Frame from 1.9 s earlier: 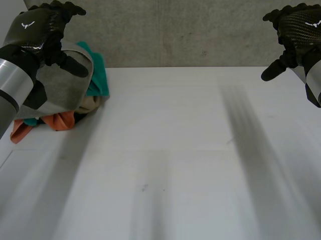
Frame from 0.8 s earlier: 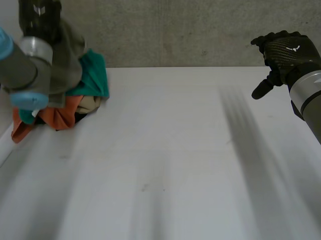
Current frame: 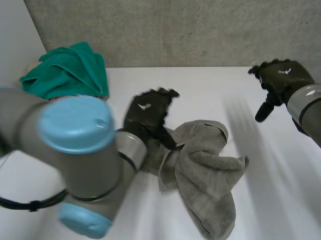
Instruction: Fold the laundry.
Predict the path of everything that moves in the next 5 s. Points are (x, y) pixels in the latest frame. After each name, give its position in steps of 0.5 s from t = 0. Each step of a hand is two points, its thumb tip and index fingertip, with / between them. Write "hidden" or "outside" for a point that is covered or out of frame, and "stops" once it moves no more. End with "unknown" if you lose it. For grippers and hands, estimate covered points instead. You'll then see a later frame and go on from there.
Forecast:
gray towel: (190, 167) (190, 167) (185, 130) (172, 53) (183, 160) (193, 63) (191, 77) (192, 161) (197, 149) stops
left robot hand: (174, 148)/(178, 94) (160, 188)/(166, 141) (133, 79)/(130, 62) (85, 31)/(87, 19) (94, 212)/(106, 189) (80, 21)/(81, 7) (90, 91)/(95, 73) (94, 190)/(103, 172) (119, 117)/(127, 99) (120, 116)/(137, 76) (117, 130)/(134, 87)
right robot hand: (257, 119)/(249, 71) (244, 181)/(232, 137) (245, 102)/(243, 90) (281, 36)/(276, 17) (293, 184)/(281, 169) (316, 23)/(313, 7) (302, 77)/(295, 63) (306, 174)/(293, 161) (291, 132)/(282, 114) (300, 139)/(287, 102) (292, 163)/(281, 139)

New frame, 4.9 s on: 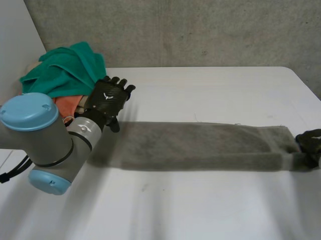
gray towel: (200, 146) (192, 150) (186, 153) (182, 152) (177, 156) (171, 158) (170, 158) (169, 157) (213, 123) (282, 102) (296, 104)
left robot hand: (116, 130)/(134, 88) (117, 129)/(134, 83) (123, 129)/(140, 80) (129, 131)/(147, 81) (163, 134)/(179, 81) (156, 162)/(161, 116) (152, 146)/(165, 98) (169, 145)/(205, 91) (180, 150)/(225, 94) (186, 147)/(230, 89) (141, 87)/(158, 28)
right robot hand: (308, 163)/(297, 140) (228, 163)/(216, 137) (191, 166)/(173, 130) (196, 160)/(175, 128) (206, 144)/(192, 98) (198, 162)/(185, 120) (207, 171)/(194, 128) (201, 175)/(191, 137) (231, 136)/(228, 111) (296, 110)/(302, 80) (302, 76)/(308, 30)

